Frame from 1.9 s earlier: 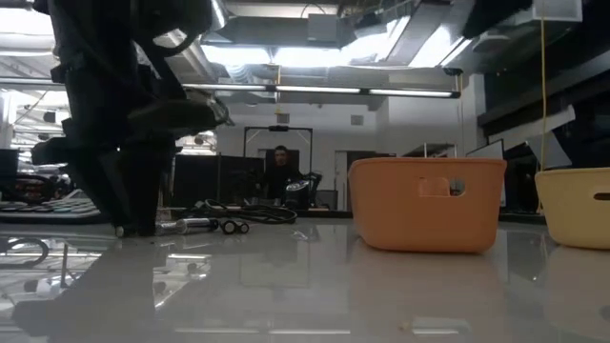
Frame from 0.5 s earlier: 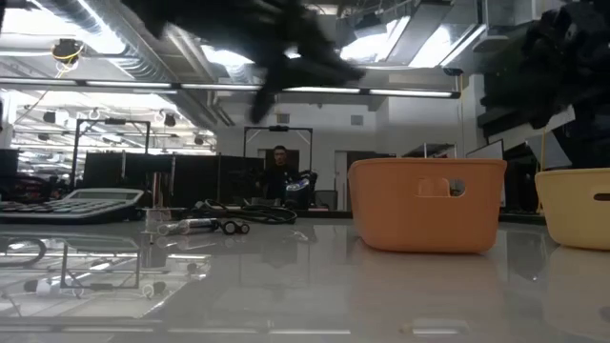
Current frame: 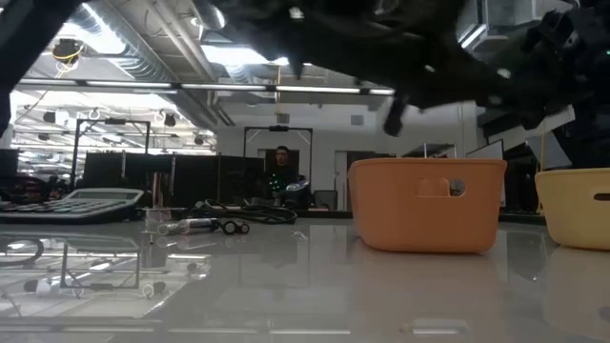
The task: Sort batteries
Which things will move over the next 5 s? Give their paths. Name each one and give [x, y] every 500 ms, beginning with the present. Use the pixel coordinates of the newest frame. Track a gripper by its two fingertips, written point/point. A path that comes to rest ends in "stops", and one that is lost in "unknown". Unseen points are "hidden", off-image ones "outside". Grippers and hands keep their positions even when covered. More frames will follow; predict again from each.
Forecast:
silver battery: [522, 99] [562, 125] [579, 125] hidden hidden hidden hidden hidden hidden hidden hidden
black and copper battery: [234, 224] [234, 224] [234, 224] [234, 224] [234, 224] [234, 224] [234, 224] [236, 224] [244, 223] [252, 223] [259, 224]
robot's left gripper: [502, 92]/[504, 90] [575, 113]/[582, 109] [591, 119]/[600, 115] [604, 133]/outside [556, 112]/[581, 99] [337, 144]/[347, 141] [237, 187]/[248, 192] [239, 218]/[252, 223] [233, 220]/[245, 225] [256, 225]/[257, 226] [259, 226]/[260, 226]
robot's right gripper: [484, 91]/[481, 101] [488, 103]/[484, 112] [493, 93]/[487, 103] [504, 48]/[496, 60] [511, 53]/[502, 65] [500, 93]/[492, 103] [500, 102]/[492, 111] stops

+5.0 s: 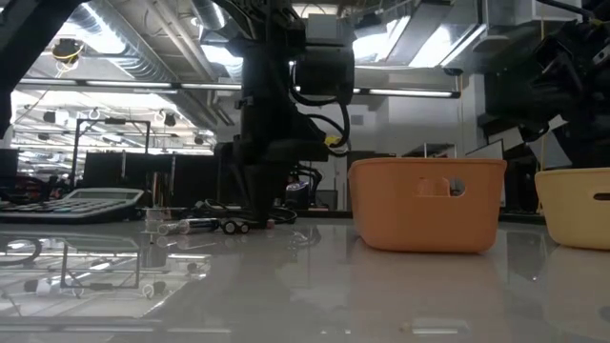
black and copper battery: [259, 224] [261, 224] [264, 224] [279, 230] [311, 244] [382, 275] hidden hidden hidden hidden hidden
robot's left gripper: [259, 226]/[260, 226] [259, 227]/[263, 229] [270, 229]/[272, 229] [286, 180]/[286, 180] [256, 188]/[258, 184] [260, 170]/[263, 156] [552, 85]/[582, 13] outside outside outside outside

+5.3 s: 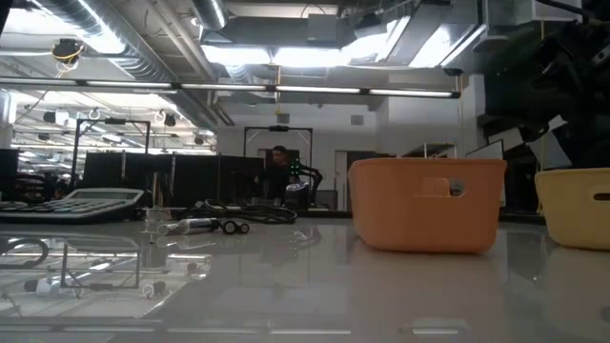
robot's left gripper: outside outside outside [222, 52]/[212, 43] [245, 77]/[243, 74] [252, 56]/[253, 52] [233, 103]/[233, 100] [182, 181]/[181, 180] [188, 194]/[187, 192] [204, 183]/[203, 178] [203, 183]/[204, 178]
robot's right gripper: [500, 103]/[492, 113] [500, 104]/[492, 113] [500, 103]/[492, 113] [496, 51]/[487, 65] outside outside outside outside outside outside outside

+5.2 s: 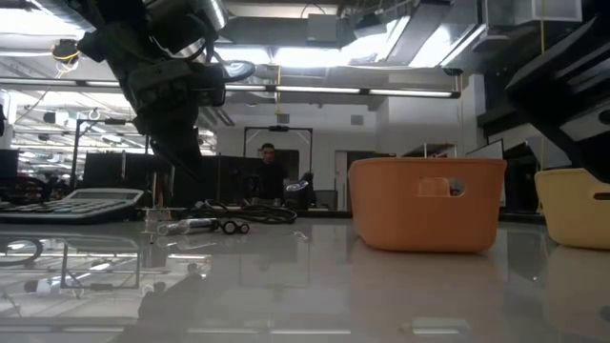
black and copper battery: hidden hidden hidden hidden [543, 314] [440, 109] [410, 133] [412, 158] [412, 160] [419, 159] hidden
robot's left gripper: [203, 183]/[204, 178] [203, 183]/[204, 178] [203, 183]/[203, 178] [203, 183]/[203, 178] [203, 183]/[203, 178] [203, 183]/[203, 178] [197, 183]/[199, 177] [189, 196]/[188, 190] [181, 204]/[181, 196] [171, 203]/[173, 195] [167, 203]/[172, 193]
robot's right gripper: outside outside outside outside outside [463, 100]/[461, 101] [421, 126]/[420, 126] [410, 155]/[409, 155] [409, 158]/[405, 158] [416, 159]/[410, 160] [432, 160]/[424, 164]

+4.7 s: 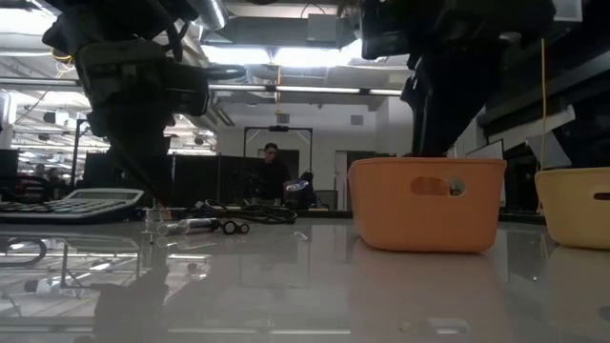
silver battery: [172, 229] [172, 229] [172, 229] [172, 229] [172, 229] [169, 229] [162, 229] [263, 170] [364, 112] [478, 76] hidden
white and blue battery: [198, 226] [198, 226] [198, 226] [198, 226] [198, 226] [198, 226] [195, 226] [210, 226] [225, 226] [236, 227] [234, 227]
black battery: [229, 228] [229, 228] [229, 228] [229, 228] [229, 228] [229, 228] [228, 228] [236, 228] [243, 228] stops
small black and copper battery: [243, 229] [243, 229] [243, 229] [243, 229] [243, 229] [243, 229] [241, 229] [249, 228] [256, 228] [261, 228] [261, 228]
robot's left gripper: [168, 202]/[169, 194] [163, 203]/[171, 193] [188, 174]/[197, 159] [158, 215]/[166, 210] [176, 205]/[187, 202] [162, 233]/[175, 234] [155, 239]/[161, 241] [174, 226]/[175, 226] [289, 151]/[291, 149] [476, 77]/[478, 73] outside
robot's right gripper: [426, 159]/[419, 163] [452, 167]/[439, 168] [467, 168]/[451, 166] [455, 86]/[443, 90] [461, 75]/[450, 79] [479, 19]/[469, 27] outside outside outside [534, 27]/[524, 31] [533, 27]/[524, 32]

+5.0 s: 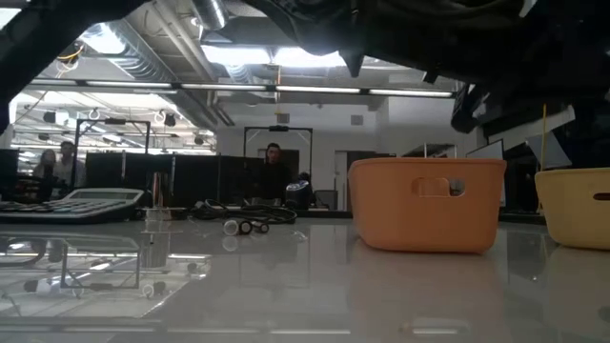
white and blue battery: [234, 227] [234, 227] [234, 227] [234, 227] [234, 227] [234, 227] [234, 227] [225, 227] [213, 227] [201, 227] [193, 227]
black battery: [245, 228] [245, 228] [245, 228] [245, 228] [245, 228] [245, 228] [245, 228] [242, 227] [239, 227] [234, 227] [232, 227]
small black and copper battery: [261, 228] [261, 228] [261, 228] [261, 228] [261, 228] [261, 228] [261, 228] [259, 228] [257, 228] [250, 228] [244, 228]
robot's left gripper: outside [599, 102]/outside [419, 69]/[436, 48] [192, 73]/[193, 68] [167, 53]/[175, 50] [196, 157]/[223, 150] [221, 210]/[246, 207] [221, 221]/[245, 219] [204, 225]/[228, 225] [181, 240]/[203, 242] [189, 239]/[195, 239]
robot's right gripper: [533, 27]/[524, 32] [532, 20]/[523, 27] [525, 12]/[515, 22] [499, 7]/[490, 15] [451, 33]/[444, 37] [447, 51]/[438, 55] [447, 51]/[438, 55] [452, 55]/[442, 59] [452, 55]/[442, 59] [452, 55]/[442, 59] [457, 60]/[447, 63]

